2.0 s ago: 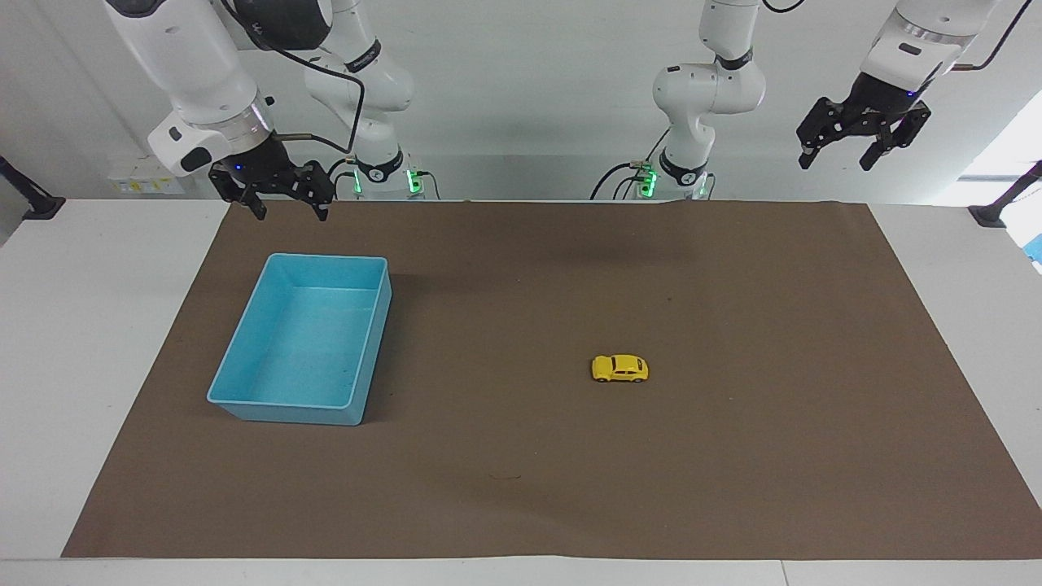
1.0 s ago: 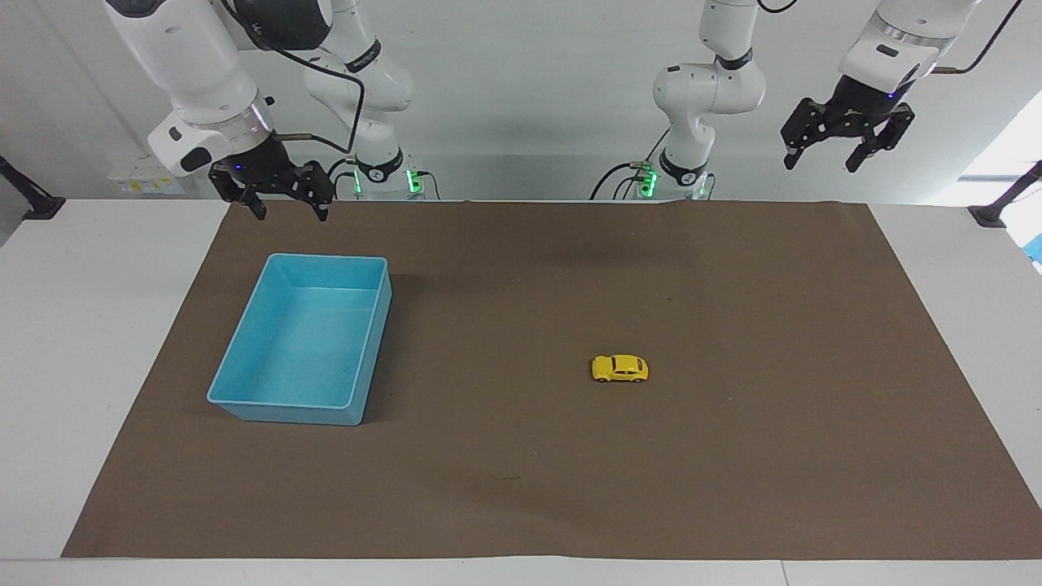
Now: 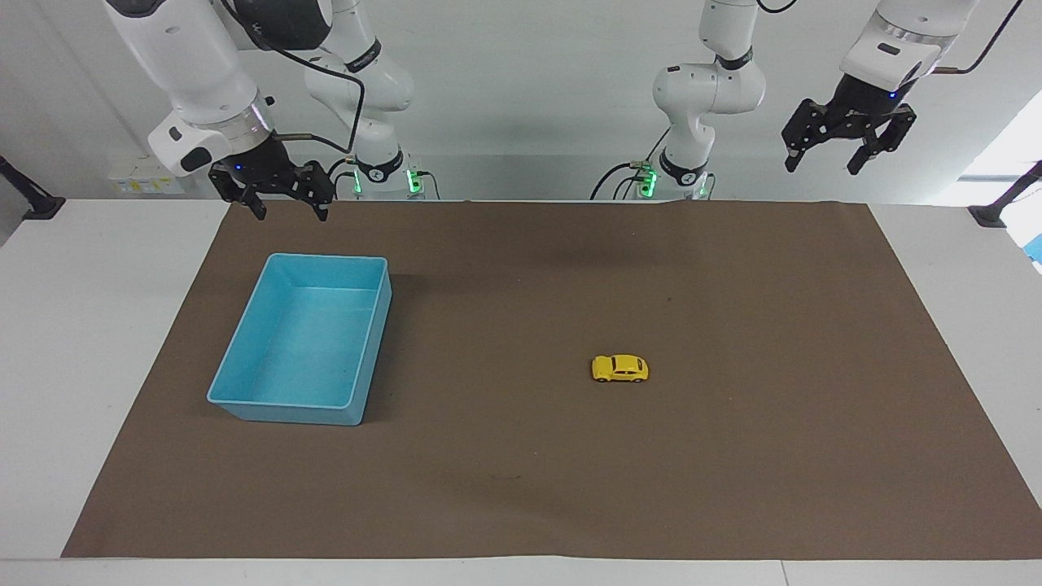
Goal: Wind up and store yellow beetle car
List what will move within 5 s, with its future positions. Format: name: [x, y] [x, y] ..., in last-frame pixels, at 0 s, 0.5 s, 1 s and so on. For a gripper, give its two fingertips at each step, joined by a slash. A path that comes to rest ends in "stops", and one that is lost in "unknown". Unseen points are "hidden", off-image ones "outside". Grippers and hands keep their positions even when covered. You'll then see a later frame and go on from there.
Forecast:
robot's left gripper: [794, 167]/[852, 169] [793, 170]/[850, 168] [795, 174]/[847, 166] [794, 175]/[845, 167] [773, 181]/[821, 170] [777, 182]/[824, 170] [769, 193]/[807, 172] [773, 212]/[791, 180] [733, 251]/[732, 213] [693, 298]/[686, 258] [646, 353]/[642, 313]

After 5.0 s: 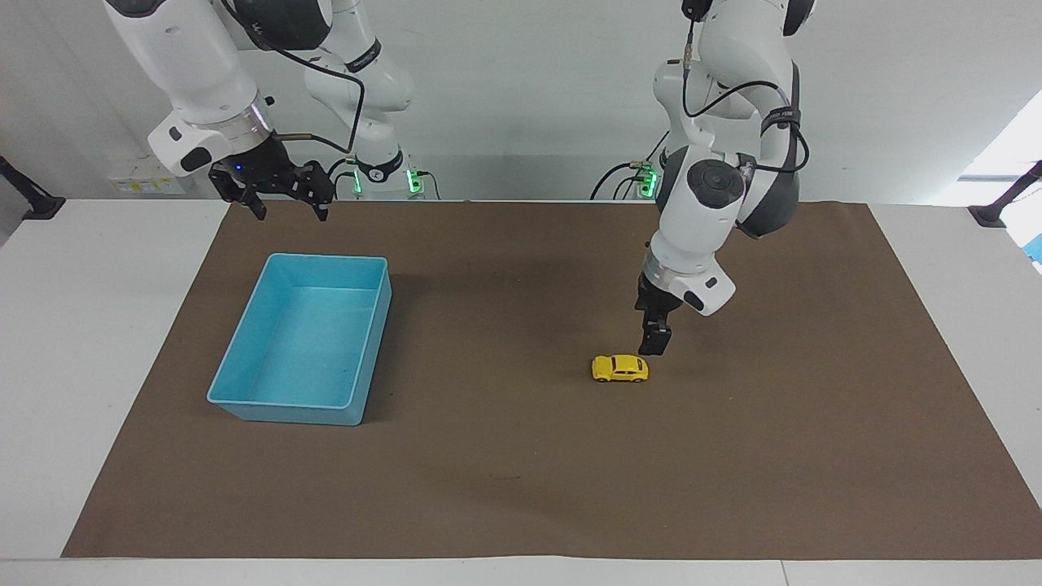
yellow beetle toy car: [620, 368] [620, 368] [620, 368] [620, 369] [619, 371] [628, 373] [653, 377] [679, 380] [698, 384] [702, 384] [602, 374]
robot's left gripper: [646, 353]/[642, 312] [634, 370]/[631, 329] [634, 385]/[630, 345] [628, 379]/[627, 358] [626, 376]/[625, 361] [630, 377]/[629, 362] [661, 383]/[659, 367] [691, 387]/[688, 370] [711, 389]/[708, 373] [717, 392]/[714, 372] [726, 400]/[719, 358]

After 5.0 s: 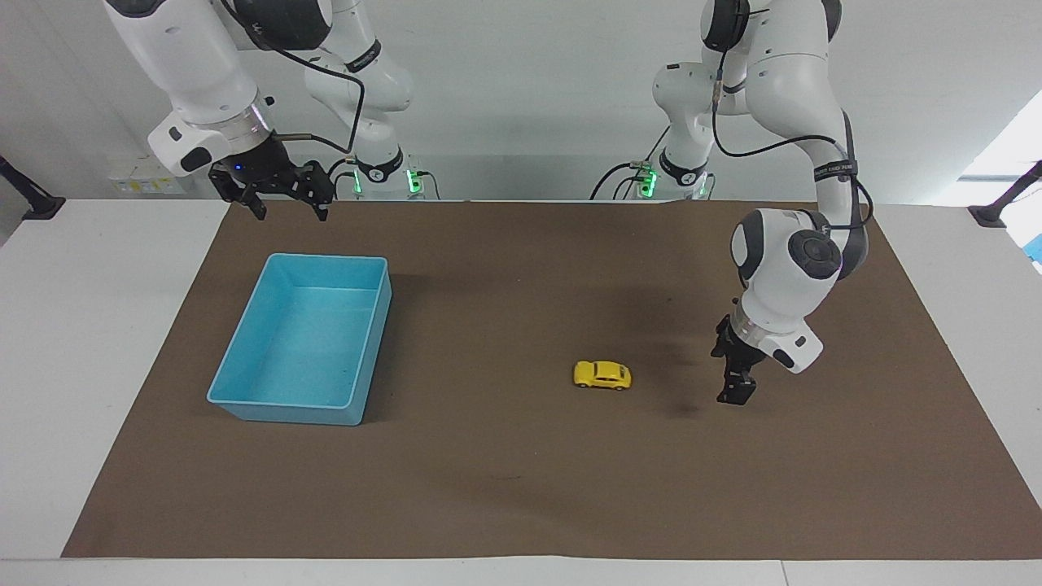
yellow beetle toy car: [602, 374] [484, 364] [411, 357] stops
robot's left gripper: [726, 400]/[719, 358] [721, 395]/[714, 353] [721, 393]/[714, 352] [744, 376]/[733, 334] [781, 354]/[767, 313] [789, 340]/[783, 301] [785, 320]/[799, 287] [783, 296]/[816, 274] [785, 281]/[836, 277] [789, 249]/[843, 249] [788, 213]/[845, 215]
robot's right gripper: [264, 215]/[321, 216] [264, 215]/[321, 216] [264, 215]/[321, 216] [264, 215]/[321, 216] [264, 215]/[321, 216] [264, 215]/[321, 216] [271, 211]/[322, 225] [288, 209]/[319, 241] [335, 225]/[349, 266] [363, 265]/[361, 309] [385, 293]/[379, 335]

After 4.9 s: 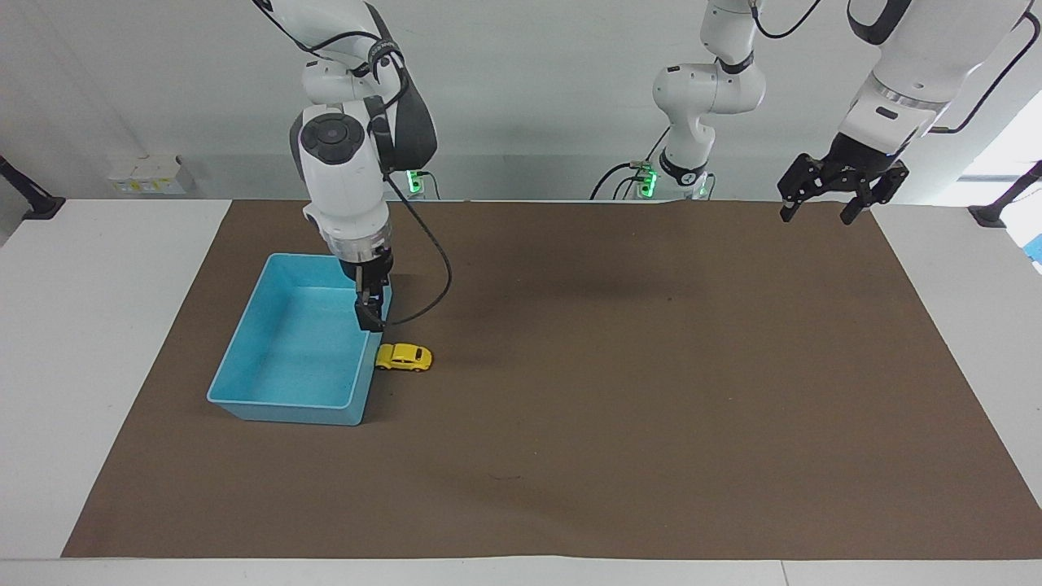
yellow beetle toy car: [404, 356] [404, 356] [404, 356] [404, 356] [404, 356] [409, 354] [413, 350] [406, 342] [382, 330] [360, 321] [353, 316]
robot's right gripper: [382, 286]/[376, 329] [393, 308]/[386, 348] [406, 328]/[399, 366] [412, 337]/[405, 374] [412, 343]/[407, 377] [408, 352]/[406, 372] [418, 343]/[417, 364] [417, 333]/[415, 354] [382, 322]/[383, 344] [360, 307]/[370, 328] [356, 303]/[371, 322]

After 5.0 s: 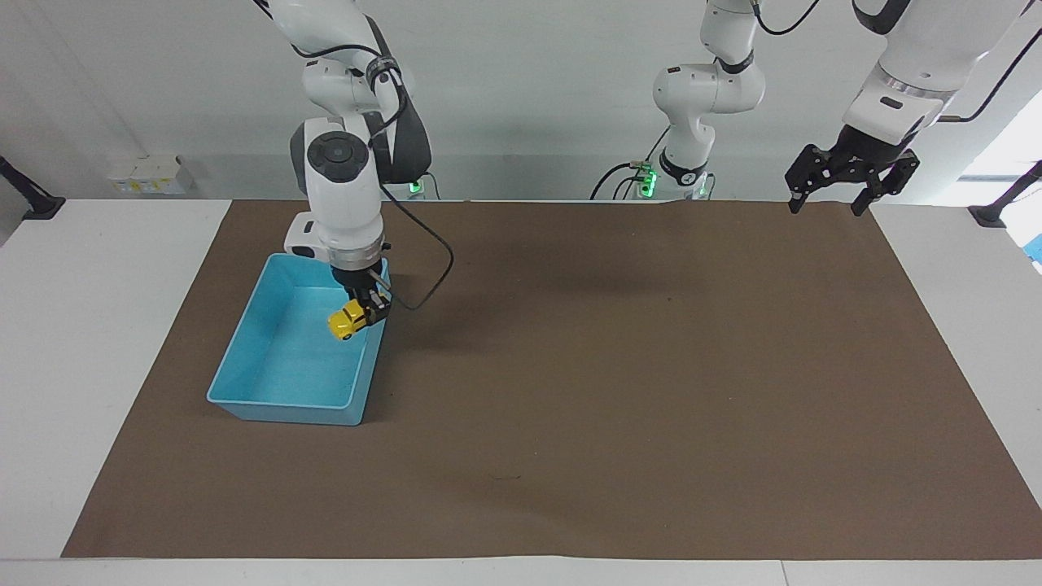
yellow beetle toy car: [353, 316] [333, 319] [302, 316] [289, 318] [304, 326] [316, 332] stops
robot's right gripper: [357, 303]/[371, 322] [336, 306]/[353, 321] [302, 304]/[322, 313] [286, 309]/[308, 313] [300, 320]/[323, 323] [309, 326]/[331, 327] [303, 324]/[343, 324] [285, 302]/[332, 302] [259, 265]/[309, 271] [241, 235]/[294, 242] [244, 235]/[299, 242]

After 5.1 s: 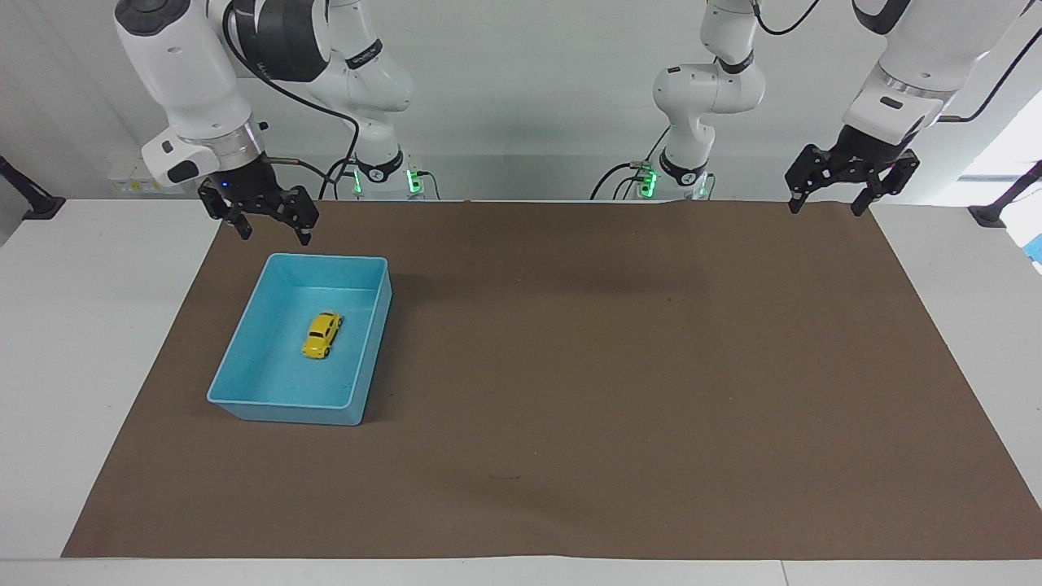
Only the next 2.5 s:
robot's right gripper: [248, 235]/[303, 241] [245, 228]/[301, 233] [234, 228]/[291, 234] stops

